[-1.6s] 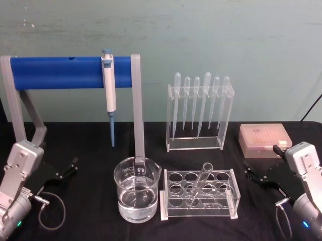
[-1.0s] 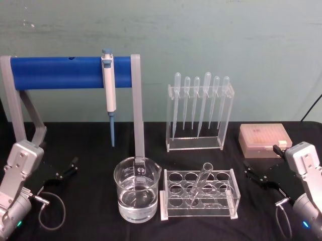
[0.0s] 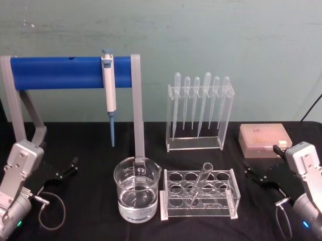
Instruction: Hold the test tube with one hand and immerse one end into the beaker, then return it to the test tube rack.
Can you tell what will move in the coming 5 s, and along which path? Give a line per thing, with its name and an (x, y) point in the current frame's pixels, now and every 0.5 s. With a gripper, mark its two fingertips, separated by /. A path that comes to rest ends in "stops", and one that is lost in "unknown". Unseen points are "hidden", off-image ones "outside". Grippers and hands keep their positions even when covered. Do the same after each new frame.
robot's right gripper: (246, 164)/(274, 149) (246, 164)/(274, 149) (258, 158)/(288, 143) (257, 158)/(287, 141) (232, 192)/(254, 168) (201, 200)/(219, 171) (198, 188)/(216, 161) (191, 186)/(208, 160) (188, 186)/(207, 160) (190, 183)/(205, 162) (195, 177)/(201, 169)

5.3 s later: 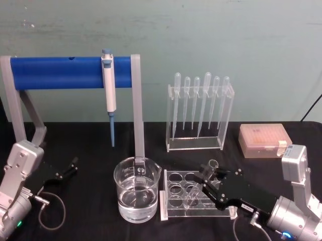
clear glass test tube: (200, 184) (203, 170) (199, 151) (176, 130) (153, 120) (143, 134) (143, 159) (142, 170) (141, 171) stops
robot's right gripper: (196, 176)/(201, 170) (198, 162)/(202, 156) (193, 141)/(197, 135) (176, 109)/(180, 103) (142, 106)/(145, 99) (134, 121)/(138, 115) (135, 152)/(138, 145) (134, 164)/(137, 156) (133, 165)/(136, 158) stops

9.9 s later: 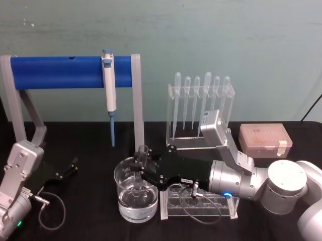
clear glass test tube: (140, 172) (140, 172) (140, 172) (140, 172) (140, 172) (140, 171) (137, 163) (140, 152) (147, 140) (167, 138) (199, 156)
robot's right gripper: (133, 165)/(136, 158) (133, 165)/(136, 158) (133, 165)/(136, 158) (133, 165)/(136, 158) (133, 165)/(136, 158) (133, 165)/(136, 158) (130, 157)/(132, 149) (131, 145)/(135, 137) (138, 131)/(141, 123) (158, 130)/(162, 122) (193, 151)/(196, 142)

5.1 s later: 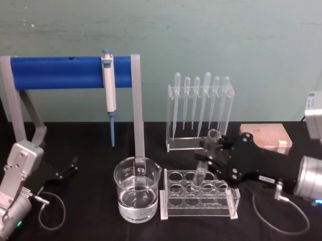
clear glass test tube: (205, 159) (209, 158) (207, 159) (205, 163) (200, 171) (198, 176) (198, 180) (199, 181) (199, 181) (198, 183) (198, 184)
robot's right gripper: (197, 153)/(201, 145) (204, 153)/(208, 145) (201, 152)/(205, 144) (198, 156)/(202, 149) (193, 164)/(197, 157) (192, 172)/(195, 164) (191, 174)/(195, 167) (193, 174)/(196, 167) (193, 176)/(197, 169) (191, 178)/(197, 167) (187, 185)/(200, 159)

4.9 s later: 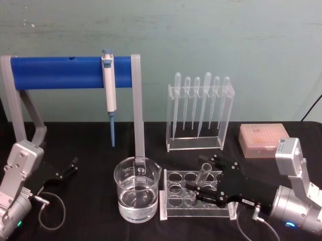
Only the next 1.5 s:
robot's right gripper: (188, 183)/(200, 161) (188, 172)/(205, 139) (224, 139)/(252, 112) (241, 153)/(270, 140)

